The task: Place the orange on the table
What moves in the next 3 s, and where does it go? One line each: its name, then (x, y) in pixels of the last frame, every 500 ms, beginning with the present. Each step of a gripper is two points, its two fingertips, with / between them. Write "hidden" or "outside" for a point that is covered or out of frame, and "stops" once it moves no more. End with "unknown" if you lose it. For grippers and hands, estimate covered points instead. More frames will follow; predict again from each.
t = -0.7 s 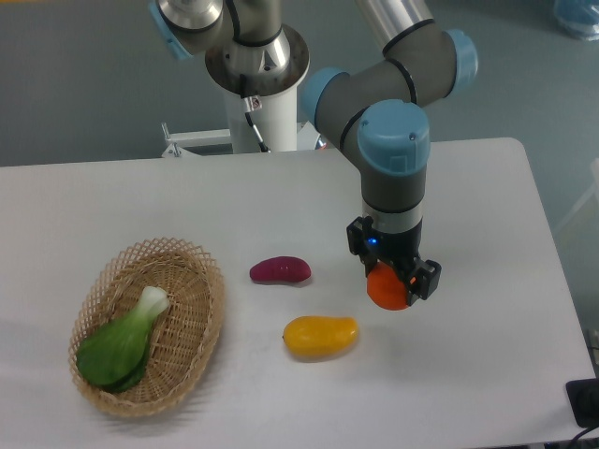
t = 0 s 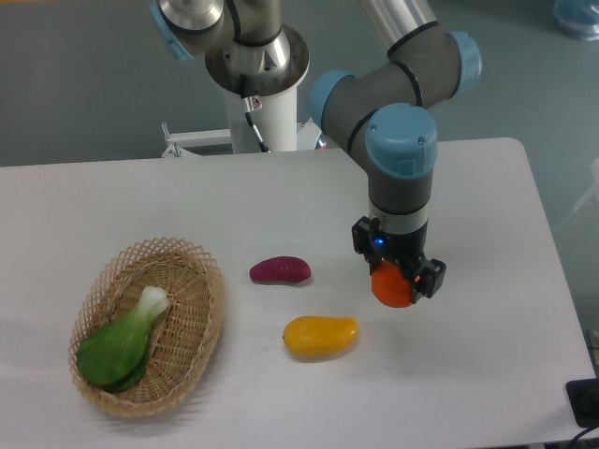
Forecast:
orange: (394, 284) (382, 276) (370, 268) (363, 262) (373, 267) (382, 272) (389, 276)
black robot gripper: (373, 275)/(416, 300) (363, 267)/(402, 291) (353, 258)/(388, 282) (350, 251)/(384, 275) (373, 249)/(414, 275) (396, 247)/(444, 276) (414, 245)/(467, 276)

